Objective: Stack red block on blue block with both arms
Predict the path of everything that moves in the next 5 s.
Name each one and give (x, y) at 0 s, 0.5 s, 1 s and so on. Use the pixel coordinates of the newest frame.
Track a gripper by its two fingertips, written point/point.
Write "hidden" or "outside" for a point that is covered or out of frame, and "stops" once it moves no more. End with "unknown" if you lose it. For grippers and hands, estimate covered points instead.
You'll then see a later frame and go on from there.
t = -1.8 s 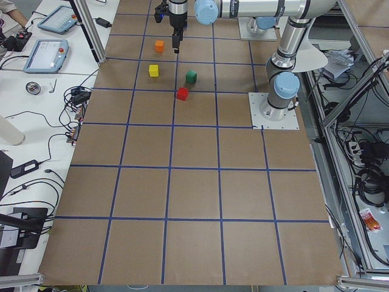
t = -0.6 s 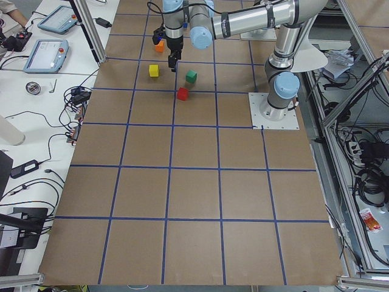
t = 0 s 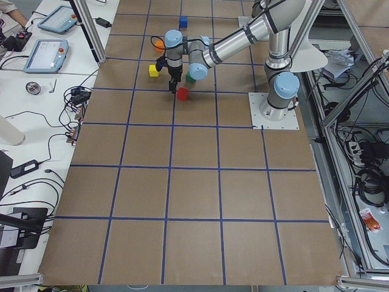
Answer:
red block: (182, 94) (180, 92) (179, 91) (175, 78) (172, 60) (175, 59) (178, 59) stops
robot's left gripper: (174, 93)/(179, 82) (181, 99)/(185, 89) (177, 96)/(180, 90) (170, 79)/(172, 72) (172, 61)/(173, 55) (176, 60)/(177, 54) (178, 63)/(179, 54) (171, 59)/(173, 49) (174, 59)/(179, 48) (182, 50)/(186, 38) (177, 45)/(181, 34)
robot's right gripper: outside outside outside outside outside outside outside outside (187, 4)/outside (180, 19)/(182, 11) (179, 39)/(180, 31)

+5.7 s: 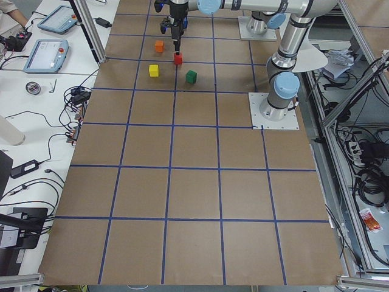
robot's right gripper: (179, 55)/(180, 47) (180, 62)/(181, 53) (180, 63)/(180, 56) (179, 56)/(179, 51) (180, 34)/(181, 30) (182, 18)/(182, 14) (184, 18)/(185, 14) stops

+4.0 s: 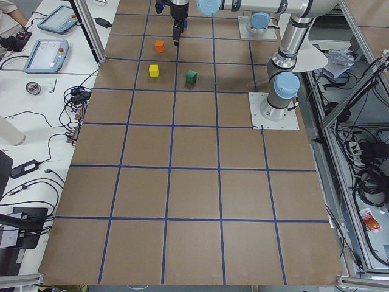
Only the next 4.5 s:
robot's right gripper: (186, 19)/(185, 14) (186, 19)/(186, 15) (186, 19)/(185, 15) (186, 19)/(186, 14) (186, 20)/(186, 15) (186, 20)/(186, 15) (186, 18)/(186, 10) outside outside outside

